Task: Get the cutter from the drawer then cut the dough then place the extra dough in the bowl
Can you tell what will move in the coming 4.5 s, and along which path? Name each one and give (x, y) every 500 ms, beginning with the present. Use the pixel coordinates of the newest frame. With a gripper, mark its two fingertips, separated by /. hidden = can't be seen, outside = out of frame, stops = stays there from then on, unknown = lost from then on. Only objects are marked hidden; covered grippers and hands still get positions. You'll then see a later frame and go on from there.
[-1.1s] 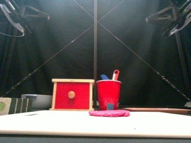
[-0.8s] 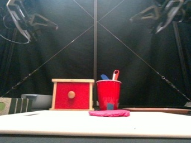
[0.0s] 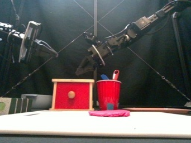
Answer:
left gripper: (58, 54)/(57, 56) (56, 67)/(55, 68) (62, 67)/(61, 69) (71, 78)/(66, 84) (75, 86)/(69, 95) (76, 90)/(70, 99) (77, 94)/(70, 101) (76, 94)/(70, 100) (75, 93)/(69, 100) (74, 93)/(67, 100)
right gripper: (76, 73)/(77, 75) (72, 79)/(74, 80) (71, 79)/(73, 80) stops

